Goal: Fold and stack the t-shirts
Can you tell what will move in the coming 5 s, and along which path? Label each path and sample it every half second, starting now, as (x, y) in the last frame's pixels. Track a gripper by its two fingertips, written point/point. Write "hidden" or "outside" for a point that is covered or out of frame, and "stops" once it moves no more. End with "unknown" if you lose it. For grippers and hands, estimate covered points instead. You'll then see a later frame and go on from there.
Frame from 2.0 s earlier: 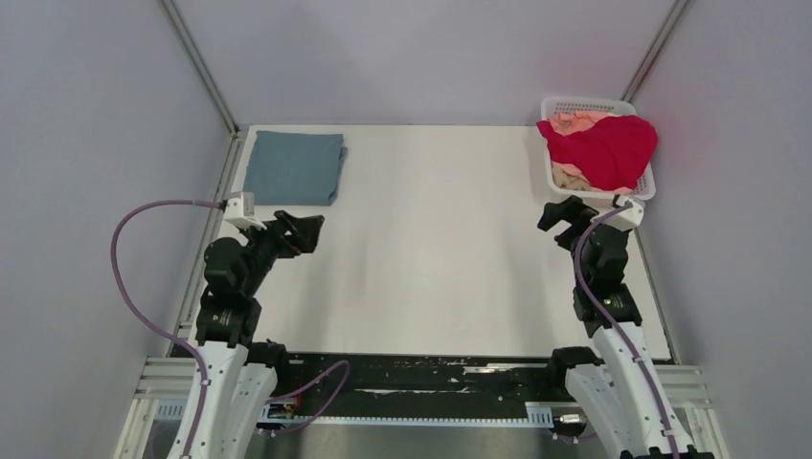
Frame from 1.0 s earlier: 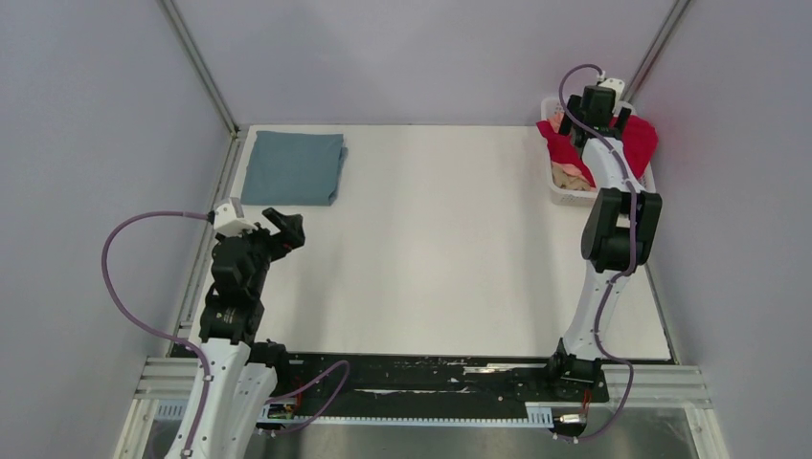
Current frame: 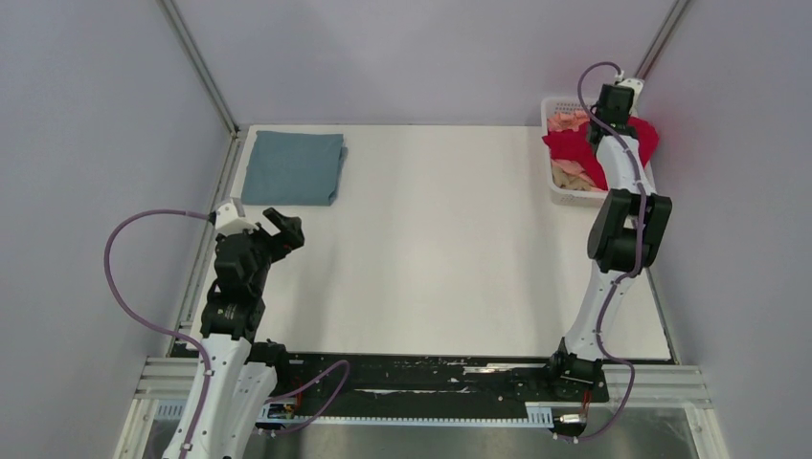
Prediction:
red t-shirt: (604, 150) (518, 135) (439, 142) (449, 241) (450, 250) (450, 250) (448, 251) (442, 254) (435, 256) (432, 255) (439, 247)
robot's left gripper: (266, 234)/(297, 218) (269, 234)/(298, 218) (275, 235)/(303, 220) (321, 240)/(344, 228) (380, 273)/(406, 268) (413, 273)/(430, 273) (399, 275)/(399, 275) (382, 278)/(382, 278) (387, 284)/(387, 284) (378, 275)/(378, 275) (336, 240)/(336, 240)
robot's right gripper: (607, 135)/(608, 135) (582, 4)/(584, 5) (469, 96)/(469, 96) (512, 221)/(550, 230) (456, 239)/(494, 238) (476, 244)/(513, 249) (458, 262)/(494, 263) (431, 286)/(466, 286) (426, 270)/(450, 276) (463, 274)/(464, 274) (522, 243)/(523, 243)

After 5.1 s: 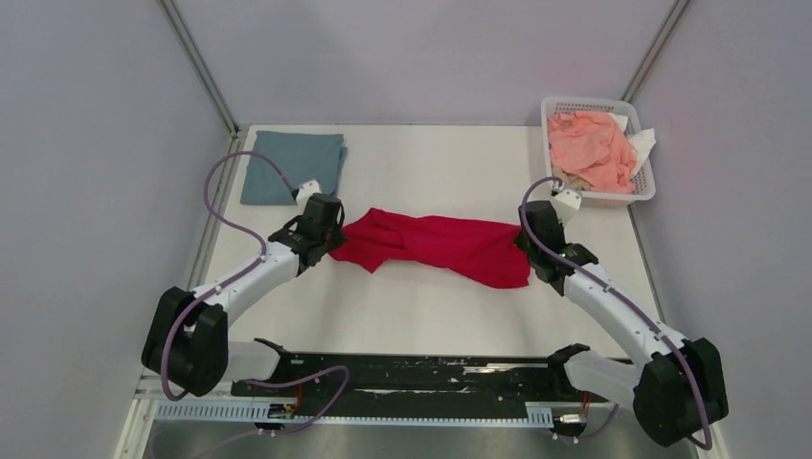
red t-shirt: (440, 246) (426, 203) (436, 217) (431, 234) (440, 238) (443, 238) (444, 236) (449, 232) (457, 228) stops
robot's left gripper: (334, 235)/(334, 235) (302, 161)/(302, 161) (230, 158)/(230, 158) (282, 133)/(282, 133) (306, 200)/(337, 185) (340, 199)/(369, 187) (377, 227)/(404, 219) (420, 276)/(445, 273) (411, 266)/(441, 268) (332, 295)/(363, 285) (363, 286)/(375, 284)
robot's right gripper: (527, 232)/(528, 233) (550, 147)/(551, 147) (595, 149)/(596, 149) (552, 122)/(553, 122) (490, 177)/(523, 186) (480, 197)/(514, 208) (472, 275)/(505, 286) (456, 198)/(487, 209) (459, 175)/(491, 182) (505, 203)/(540, 217) (511, 204)/(547, 220)

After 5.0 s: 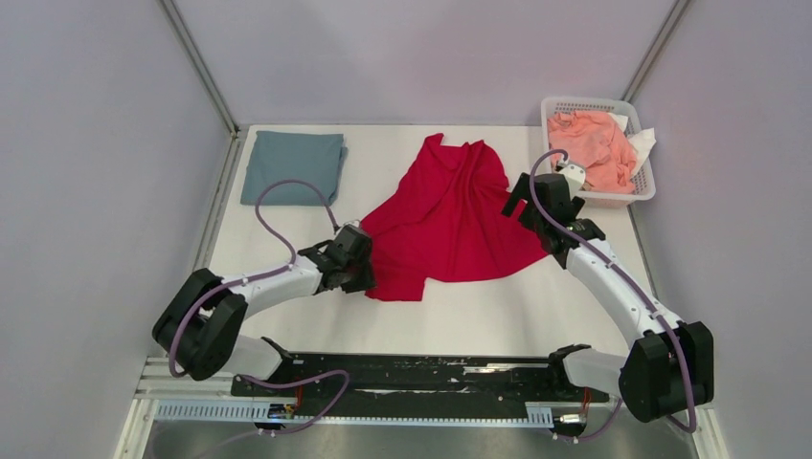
red t-shirt: (457, 228) (452, 228) (432, 226) (431, 227) (431, 226) (430, 226) (429, 212) (425, 182) (418, 212) (408, 271) (406, 259)
robot's left gripper: (367, 287)/(376, 285) (363, 283)/(363, 283) (318, 276)/(318, 276) (319, 283)/(319, 283) (321, 283)/(321, 283) (321, 281)/(321, 281) (329, 251)/(329, 251) (309, 176)/(309, 176) (219, 125)/(219, 125) (162, 170)/(162, 170) (249, 144)/(249, 144)
robot's right gripper: (511, 204)/(547, 220) (516, 210)/(551, 226) (519, 247)/(552, 266) (504, 292)/(537, 308) (508, 292)/(530, 302) (512, 292)/(517, 294) (509, 232)/(510, 233) (554, 153)/(554, 153) (643, 124)/(644, 124) (646, 163)/(647, 163) (598, 163)/(598, 164)

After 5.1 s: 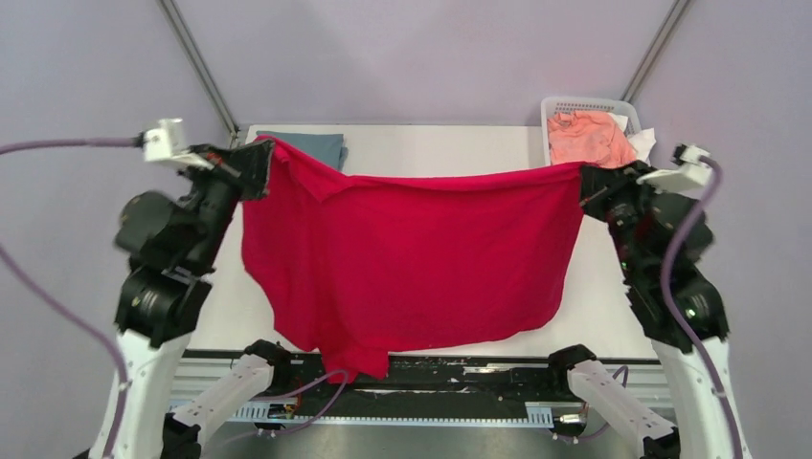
red t-shirt: (406, 256) (417, 248) (422, 243) stops
robot's left gripper: (272, 137)/(272, 137) (324, 146)/(324, 146) (342, 136)/(342, 136) (357, 130)/(368, 127) (359, 138)/(385, 128) (374, 162)/(396, 146) (377, 168)/(398, 151) (390, 148)/(406, 129) (396, 138)/(412, 119) (372, 129)/(398, 114) (386, 229)/(414, 220)
robot's right gripper: (585, 165)/(586, 166) (558, 179)/(559, 180) (545, 171)/(546, 171) (535, 156)/(539, 159) (501, 144)/(532, 159) (476, 189)/(505, 201) (474, 196)/(503, 208) (472, 199)/(501, 211) (473, 198)/(502, 211) (483, 182)/(515, 194) (480, 173)/(510, 184)

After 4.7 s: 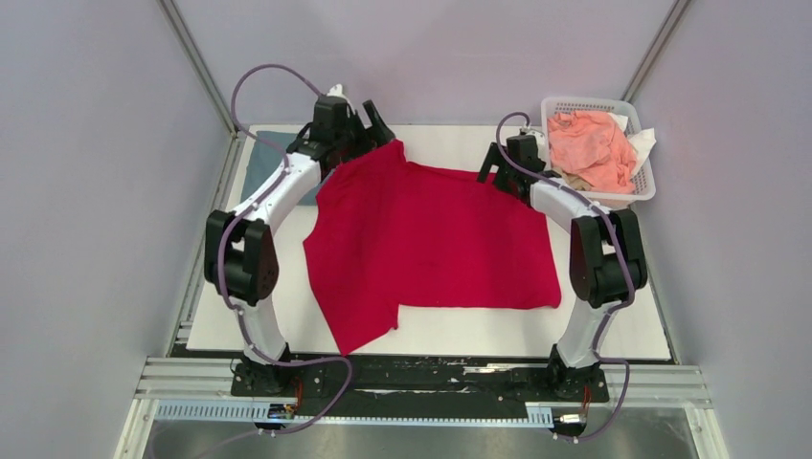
robot's left gripper: (368, 151)/(395, 138) (386, 237)/(415, 229) (380, 238)/(409, 231) (379, 238)/(408, 232) (379, 238)/(408, 232) (379, 239)/(408, 233) (378, 240)/(407, 234) (379, 239)/(408, 233) (364, 233)/(395, 226) (345, 267)/(376, 259) (336, 292)/(367, 282)
robot's right gripper: (484, 176)/(515, 187) (479, 172)/(509, 183) (482, 153)/(509, 167) (475, 133)/(502, 148) (453, 163)/(480, 177) (454, 158)/(480, 174) (458, 140)/(482, 159) (466, 126)/(491, 141) (481, 173)/(513, 185) (487, 232)/(518, 247) (504, 249)/(533, 269)

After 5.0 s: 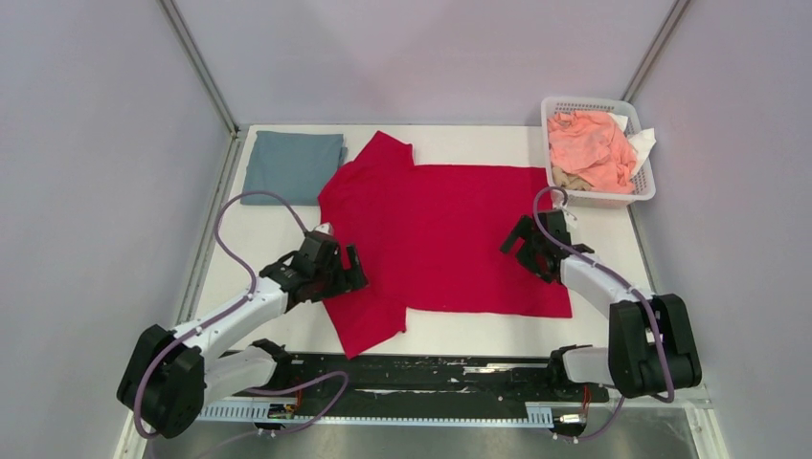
red t-shirt: (426, 240) (426, 240) (426, 240) (426, 240) (426, 240) (426, 239) (427, 237) (430, 234) (431, 227) (430, 218) (429, 213)
robot's left gripper: (336, 291)/(367, 282) (329, 319)/(363, 311) (341, 345)/(365, 344) (352, 348)/(357, 348) (358, 346)/(358, 346) (363, 341)/(363, 341) (365, 332)/(365, 332) (367, 307)/(367, 307) (371, 263)/(371, 263) (361, 234)/(361, 234) (356, 213)/(356, 213)
robot's right gripper: (504, 248)/(533, 269) (521, 243)/(550, 267) (537, 243)/(565, 270) (540, 252)/(568, 280) (544, 281)/(564, 313) (549, 297)/(558, 316) (553, 306)/(553, 308) (552, 302)/(553, 303) (548, 271)/(548, 272) (548, 251)/(549, 252) (552, 243)/(552, 243)

